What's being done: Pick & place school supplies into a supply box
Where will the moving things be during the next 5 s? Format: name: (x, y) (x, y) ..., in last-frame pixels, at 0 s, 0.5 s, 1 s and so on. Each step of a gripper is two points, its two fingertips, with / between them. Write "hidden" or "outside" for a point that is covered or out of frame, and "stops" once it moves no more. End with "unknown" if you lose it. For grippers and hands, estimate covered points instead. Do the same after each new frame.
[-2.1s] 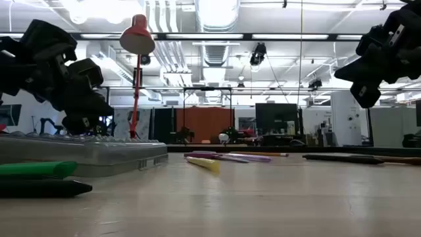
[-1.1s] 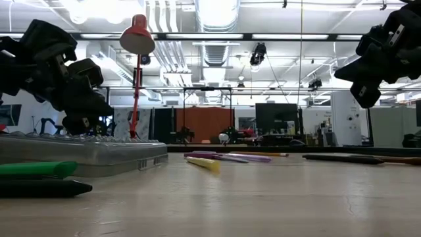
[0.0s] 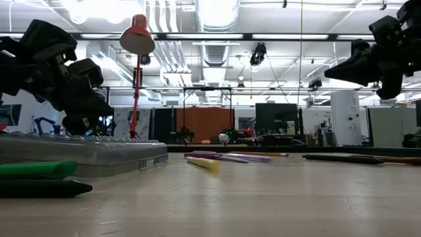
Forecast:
clear plastic supply box: (53, 153) (53, 153) (53, 153) (53, 153) (53, 153) (53, 153) (53, 153) (53, 153) (53, 153) (63, 154) (104, 156)
yellow highlighter: (203, 163) (203, 163) (203, 163) (203, 163) (203, 163) (203, 163) (203, 163) (203, 163) (203, 163) (203, 163) (243, 166)
robot's left gripper: (111, 113)/(111, 113) (130, 94)/(130, 94) (148, 58)/(148, 58) (161, 50)/(161, 50) (137, 56)/(137, 56) (111, 87)/(111, 87) (77, 92)/(77, 92) (29, 109)/(31, 109) (18, 123)/(20, 126) (27, 138)/(30, 140) (86, 140)/(89, 140)
robot's right gripper: (324, 76)/(324, 76) (325, 54)/(325, 54) outside (318, 13)/(318, 13) (287, 40)/(287, 40) (239, 69)/(239, 69) (215, 88)/(221, 95) (210, 91)/(219, 101) (214, 98)/(224, 108) (217, 101)/(227, 110) (218, 102)/(228, 111)

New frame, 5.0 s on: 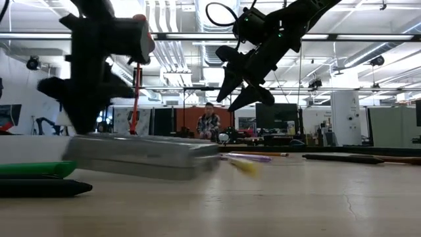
clear plastic supply box: (104, 156) (175, 159) (175, 159) (175, 159) (175, 159) (178, 160) (184, 145) (190, 110) (237, 136) (283, 176) (283, 176)
yellow highlighter: (243, 166) (318, 168) (318, 168) (318, 168) (318, 168) (318, 168) (318, 169) (318, 169) hidden hidden hidden
robot's left gripper: (86, 140)/(89, 140) (137, 120)/(140, 119) (84, 105)/(86, 103) (50, 93)/(55, 87) (62, 175)/(69, 171) (80, 173)/(86, 172) (89, 171)/(95, 169) (116, 163)/(121, 161) (101, 156)/(106, 154) (82, 130)/(86, 129) (75, 133)/(79, 131)
robot's right gripper: (218, 102)/(228, 111) (219, 102)/(228, 111) (221, 102)/(230, 112) (216, 122)/(224, 133) (201, 141)/(211, 150) (195, 140)/(203, 150) (191, 99)/(196, 114) outside/(174, 24) (151, 6)/(152, 31) (216, 65)/(216, 78) (317, 107)/(314, 112)

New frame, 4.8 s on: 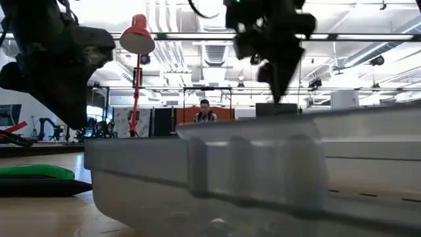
purple-handled scissors: hidden hidden hidden hidden hidden hidden hidden hidden (316, 69) (345, 96) hidden
robot's left gripper: (79, 127)/(82, 126) (82, 142)/(85, 140) (86, 140)/(88, 138) (95, 121)/(98, 118) (97, 93)/(99, 89) (100, 67)/(102, 62) (94, 71)/(96, 66) (90, 74)/(92, 70) stops
robot's right gripper: (285, 98)/(281, 104) (375, 127)/(364, 127) (392, 161)/(381, 157) (272, 110)/(278, 114) (197, 128)/(204, 130) (192, 153)/(198, 153) (196, 160)/(198, 159) (215, 103)/(216, 104) (248, 75)/(251, 76) (329, 93)/(332, 95) (332, 142)/(342, 146)

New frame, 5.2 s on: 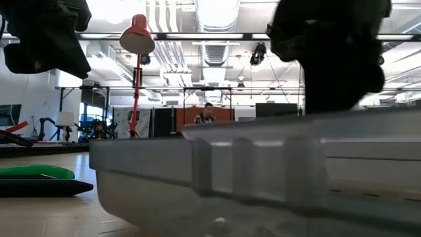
clear plastic supply box: (286, 176) (286, 176) (283, 173) (266, 155) (263, 153) (263, 155) (263, 155) (263, 155) (262, 160) (260, 165) (260, 166)
black pen: hidden hidden hidden hidden hidden hidden hidden hidden hidden (251, 66) (317, 65)
robot's left gripper: (87, 76)/(89, 72) (88, 74)/(91, 70) (90, 81)/(92, 78) (90, 79)/(93, 74) (88, 77)/(91, 72) (117, 107)/(123, 103) (121, 134)/(128, 134) (124, 159)/(128, 161) (141, 157)/(141, 158) (225, 50)/(225, 50) (323, 42)/(323, 42)
robot's right gripper: (305, 126)/(318, 132) (303, 105)/(313, 111) outside (392, 159)/(385, 161) (330, 92)/(329, 98) (322, 34)/(323, 41) (347, 62)/(348, 64) (343, 73)/(349, 76) (374, 71)/(380, 75) outside outside

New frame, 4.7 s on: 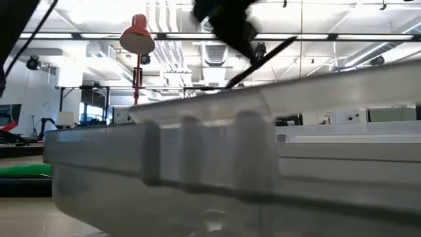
clear plastic supply box: (260, 166) (260, 166) (240, 125) (203, 141) (181, 150) stops
black pen: (261, 63) (355, 67) hidden hidden hidden hidden hidden hidden hidden hidden hidden
black pen: hidden hidden hidden hidden (385, 158) (385, 158) (385, 158) (385, 158) (385, 158) (385, 158) (310, 101)
robot's left gripper: (259, 56)/(258, 55) (342, 70)/(342, 70) (252, 158)/(250, 161) (200, 137)/(197, 143) (116, 74)/(107, 62) (43, 127)/(23, 122) (53, 99)/(41, 87) (54, 102)/(44, 93) (54, 99)/(45, 88) stops
robot's right gripper: outside outside outside outside outside (392, 81)/(392, 84) (391, 150)/(395, 150) (398, 155)/(400, 154) (406, 165)/(408, 161) (397, 168)/(398, 167) (309, 103)/(309, 104)

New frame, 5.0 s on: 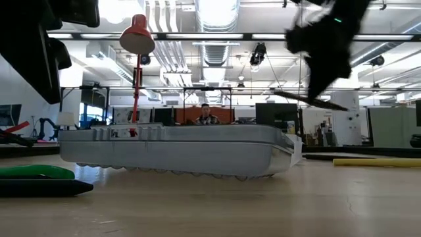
robot's left gripper: (54, 99)/(45, 89) (15, 96)/outside outside (3, 135)/outside outside outside outside outside outside (0, 154)/outside outside
robot's right gripper: (309, 103)/(309, 104) (241, 130)/(244, 131) (259, 103)/(263, 104) (313, 105)/(315, 103) (321, 112)/(323, 110) (317, 113)/(319, 110) (318, 115)/(320, 112) (319, 117)/(320, 113) stops

